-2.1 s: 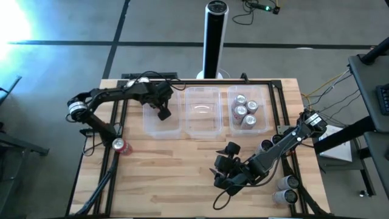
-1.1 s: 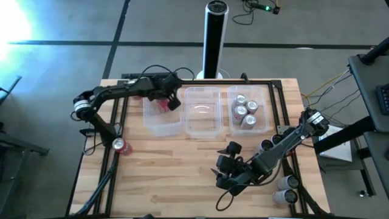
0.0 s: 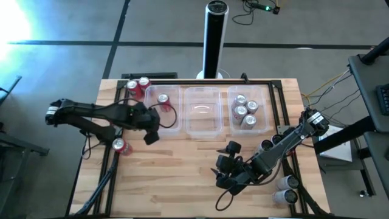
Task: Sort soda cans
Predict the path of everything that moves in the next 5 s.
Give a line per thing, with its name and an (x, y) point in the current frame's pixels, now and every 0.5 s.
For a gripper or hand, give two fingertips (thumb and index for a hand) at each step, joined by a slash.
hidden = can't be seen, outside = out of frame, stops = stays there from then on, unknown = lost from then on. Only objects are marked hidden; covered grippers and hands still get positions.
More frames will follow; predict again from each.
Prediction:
red soda can: (122, 147) (122, 147) (122, 147) (122, 147) (122, 147) (122, 147) hidden hidden (123, 150) (129, 158) (136, 159)
left gripper: (156, 128)/(158, 114) (156, 126)/(159, 112) (161, 123)/(165, 110) (172, 125)/(175, 110) (159, 123)/(163, 109) (133, 150)/(143, 136) (128, 158)/(144, 149) (132, 160)/(149, 148) (131, 161)/(142, 150) (134, 166)/(144, 155) (138, 165)/(147, 155)

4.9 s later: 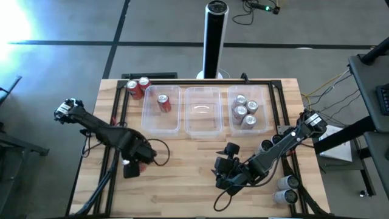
red soda can: (134, 164) (144, 142) (153, 121) (157, 110) (151, 116) (157, 116) stops
left gripper: (136, 170)/(145, 159) (146, 148)/(153, 138) (156, 127)/(162, 116) (160, 116)/(165, 105) (155, 121)/(160, 109) (159, 122)/(165, 111) (166, 118)/(173, 104) (162, 99)/(171, 85) (162, 93)/(171, 83) (154, 92)/(163, 82) (146, 98)/(155, 87)

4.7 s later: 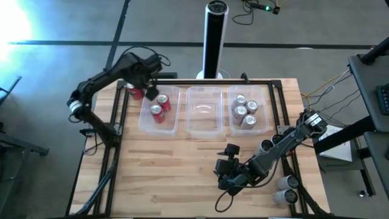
left gripper: (149, 92)/(158, 81) (144, 103)/(152, 92) (142, 109)/(150, 98) (143, 107)/(150, 95) (142, 88)/(141, 75) (142, 83)/(138, 71) (142, 82)/(136, 72) (142, 82)/(135, 73) (143, 82)/(136, 73) (144, 83)/(143, 74) (142, 77)/(150, 69)
right gripper: (213, 172)/(217, 154) (213, 172)/(217, 154) (213, 172)/(217, 154) (213, 172)/(217, 154) (212, 172)/(217, 154) (213, 172)/(217, 154) (214, 172)/(218, 155) (215, 173)/(219, 155) (213, 171)/(217, 153) (207, 167)/(211, 149) (199, 155)/(204, 137)

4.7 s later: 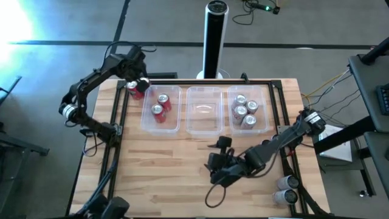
left gripper: (143, 84)/(147, 74) (141, 72)/(152, 66) (131, 77)/(146, 71) (133, 81)/(148, 73) (134, 85)/(150, 77) (136, 87)/(152, 78) (137, 87)/(153, 78) (137, 78)/(152, 69) (135, 78)/(150, 71) (133, 84)/(149, 76) (134, 87)/(150, 78)
right gripper: (204, 164)/(208, 146) (196, 150)/(202, 131) (194, 139)/(197, 120) (202, 140)/(206, 122) (206, 140)/(212, 122) (208, 142)/(215, 125) (208, 143)/(215, 126) (212, 139)/(218, 123) (217, 137)/(223, 121) stops

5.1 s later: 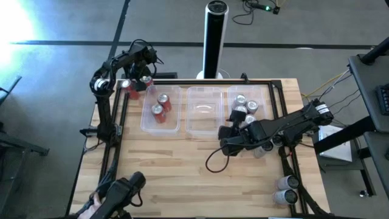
left gripper: (134, 88)/(150, 78) (134, 88)/(151, 79) (135, 88)/(151, 79) (136, 88)/(152, 79) (139, 88)/(154, 80) (138, 77)/(153, 71) (131, 74)/(146, 68) (129, 78)/(144, 74) (128, 79)/(143, 82) (131, 71)/(148, 74) (130, 76)/(149, 79)
right gripper: (219, 136)/(226, 120) (224, 132)/(229, 116) (228, 128)/(232, 112) (231, 124)/(235, 108) (231, 124)/(235, 108) (231, 126)/(235, 109) (231, 126)/(235, 109) (231, 126)/(235, 109) (233, 124)/(237, 108) (236, 121)/(239, 105) (236, 122)/(239, 106)
human hand: (111, 213)/(96, 194) (112, 213)/(97, 195) (113, 213)/(99, 196) (114, 214)/(100, 197) (115, 215)/(101, 198) (120, 212)/(100, 197) outside outside outside outside (137, 215)/(118, 214)

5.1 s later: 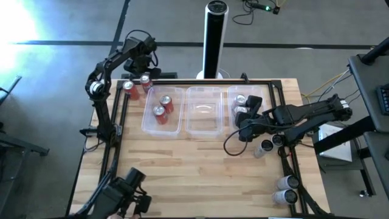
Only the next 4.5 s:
red soda can: (146, 84) (146, 85) (146, 84) (147, 84) (147, 77) (155, 70) (165, 86) (170, 109) (173, 107) (174, 109)
left gripper: (130, 77)/(150, 80) (134, 83)/(152, 85) (138, 83)/(152, 84) (140, 83)/(153, 83) (140, 77)/(153, 75) (150, 73)/(158, 65) (161, 91)/(166, 80) (168, 114)/(171, 103) (170, 113)/(175, 101) (172, 115)/(177, 103)
right gripper: (236, 122)/(239, 106) (236, 122)/(239, 106) (236, 122)/(239, 106) (236, 122)/(239, 106) (236, 121)/(239, 105) (234, 121)/(238, 104) (232, 121)/(237, 103) (231, 120)/(236, 102) (233, 113)/(239, 97) (234, 115)/(239, 100)

